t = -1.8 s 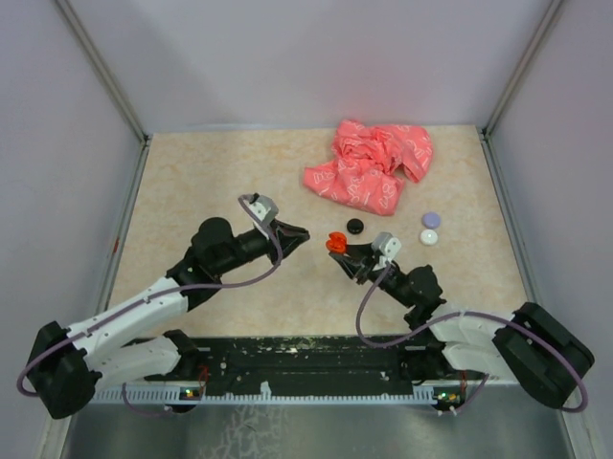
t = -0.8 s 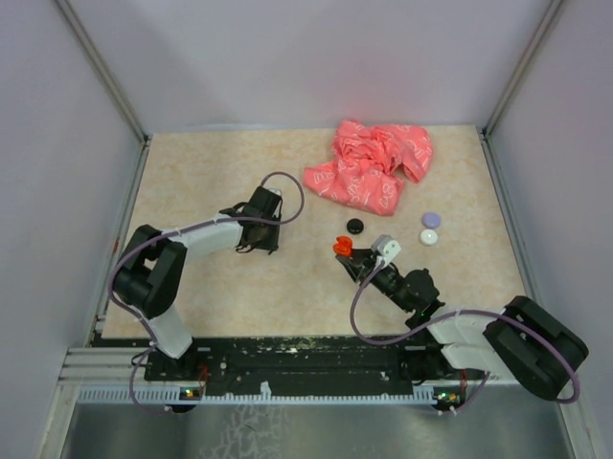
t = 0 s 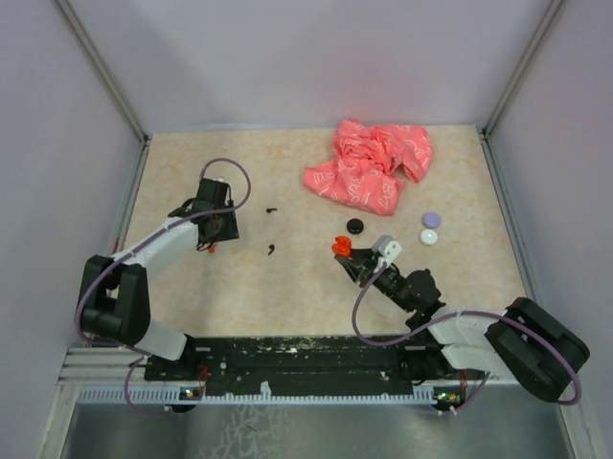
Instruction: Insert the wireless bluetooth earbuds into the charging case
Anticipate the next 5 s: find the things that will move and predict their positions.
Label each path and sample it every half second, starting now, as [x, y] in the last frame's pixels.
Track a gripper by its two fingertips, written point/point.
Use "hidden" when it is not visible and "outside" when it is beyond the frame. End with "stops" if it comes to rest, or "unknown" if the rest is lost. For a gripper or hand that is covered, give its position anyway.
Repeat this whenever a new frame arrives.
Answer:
robot's left gripper: [220, 236]/[234, 234] [203, 237]/[216, 232] [197, 236]/[206, 232] [203, 231]/[209, 229] [230, 235]/[234, 235] [254, 257]/[260, 259] [241, 261]/[253, 263] [236, 255]/[250, 256] [247, 254]/[259, 254] stops

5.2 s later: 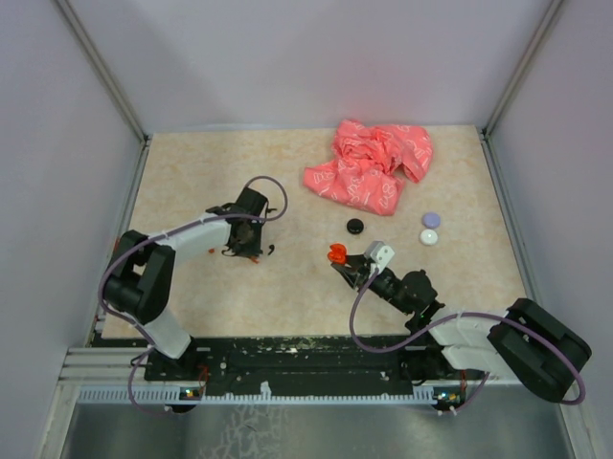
orange charging case: [337, 253] [336, 254] [336, 255] [335, 255] [334, 251] [332, 245] [331, 241] [331, 239] stops
orange earbud: [255, 259] [255, 259] [254, 260] hidden hidden hidden [314, 237] [324, 239] [324, 235] stops
robot's left gripper: [252, 256]/[255, 256] [249, 257]/[256, 257] [250, 258]/[256, 258] [257, 253]/[260, 253] [285, 231]/[288, 233] [304, 231]/[306, 234] [315, 235]/[316, 239] [329, 240]/[331, 243] [322, 230]/[325, 233] stops
robot's right gripper: [333, 261]/[337, 256] [332, 263]/[336, 258] [332, 263]/[336, 258] [332, 263]/[335, 258] [329, 257]/[333, 252] [327, 249]/[331, 244] [326, 249]/[330, 244] [325, 245]/[329, 240] stops

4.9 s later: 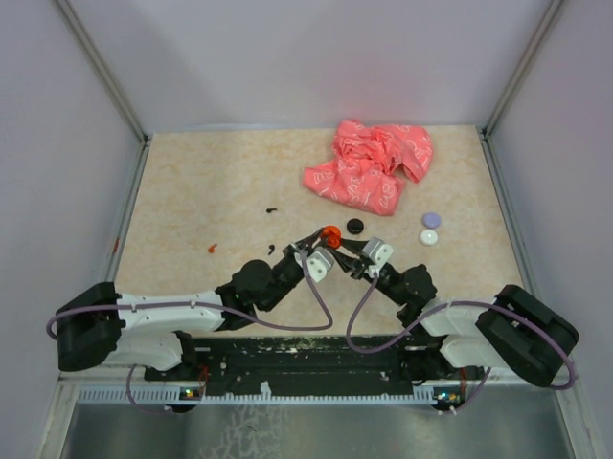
robot's left gripper: [326, 231]/[329, 234] [329, 234]/[331, 237] [329, 236]/[335, 243] [324, 232]/[337, 244] [315, 222]/[336, 237] [310, 225]/[332, 237] [313, 222]/[338, 236] [308, 228]/[334, 240] [299, 232]/[325, 243] [294, 228]/[319, 238] [296, 225]/[321, 234]

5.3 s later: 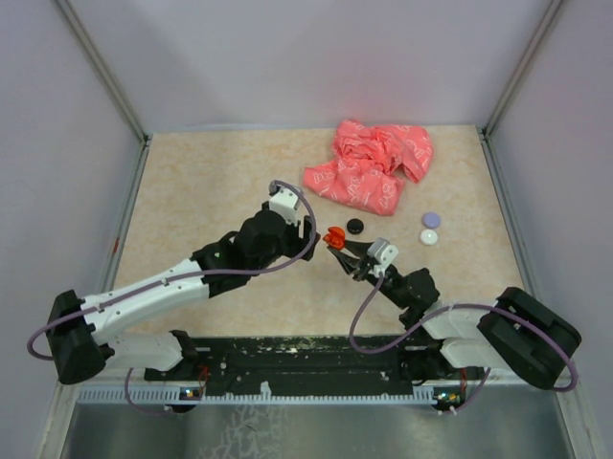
orange earbud: hidden hidden hidden hidden hidden hidden hidden [250, 233] [277, 228] [310, 234] [327, 242]
robot's left gripper: [293, 225]/[319, 234] [296, 228]/[320, 239] [257, 233]/[283, 235] [206, 252]/[229, 245] [202, 257]/[215, 253] [203, 253]/[213, 250] [210, 250]/[214, 249] [229, 239]/[232, 239] [270, 228]/[274, 229] [307, 231]/[309, 234] [328, 238]/[329, 241]

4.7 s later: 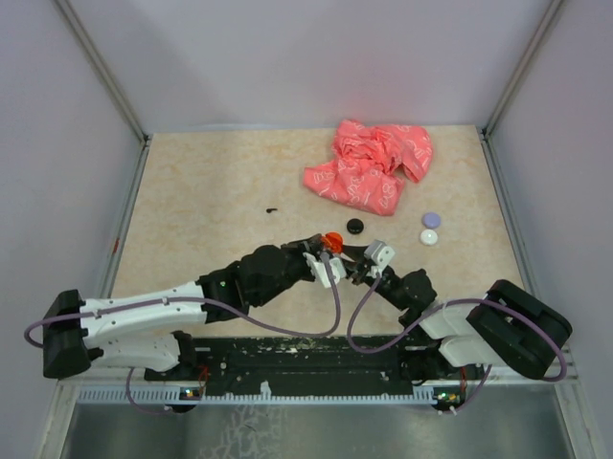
robot's left gripper: [322, 237]/[323, 241] [328, 237]/[329, 241] [325, 243]/[325, 246] [323, 244]/[323, 247] [325, 242]/[325, 245] [326, 245]/[326, 248] [327, 246]/[327, 251] [332, 253]/[331, 261] [333, 248]/[333, 262] [324, 244]/[333, 271] [317, 252]/[334, 280]

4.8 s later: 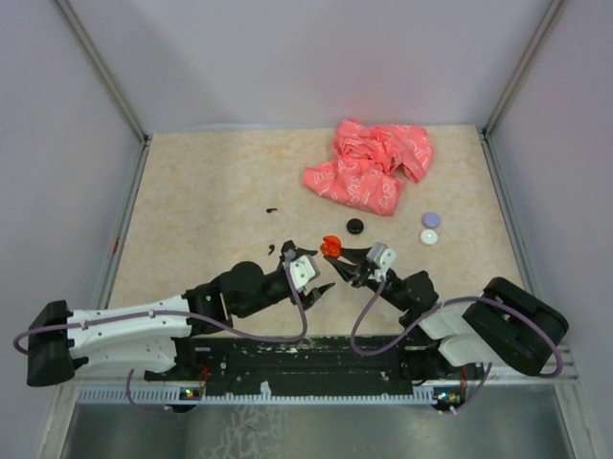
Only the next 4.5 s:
orange charging case: [330, 246] [330, 246] [330, 246] [330, 246] [330, 246] [330, 248] [324, 257] [320, 261] [320, 256] [322, 251]
orange earbud: [328, 247] [328, 247] [328, 247] [328, 247] [327, 247] [327, 249] [321, 258] hidden hidden hidden
robot's left gripper: [319, 253]/[335, 282] [313, 244]/[330, 271] [322, 250]/[334, 277] [326, 257]/[336, 283] [334, 254]/[343, 280] [324, 245]/[336, 272] [308, 240]/[321, 267] [324, 256]/[327, 280] [321, 257]/[321, 283] [268, 228]/[290, 243]
robot's right gripper: [325, 253]/[329, 247] [326, 252]/[329, 247] [325, 252]/[329, 247] [325, 252]/[329, 247] [325, 252]/[329, 247] [324, 254]/[328, 249] [319, 264]/[322, 258] [316, 269]/[318, 263] [313, 267]/[315, 261] [318, 256]/[321, 252]

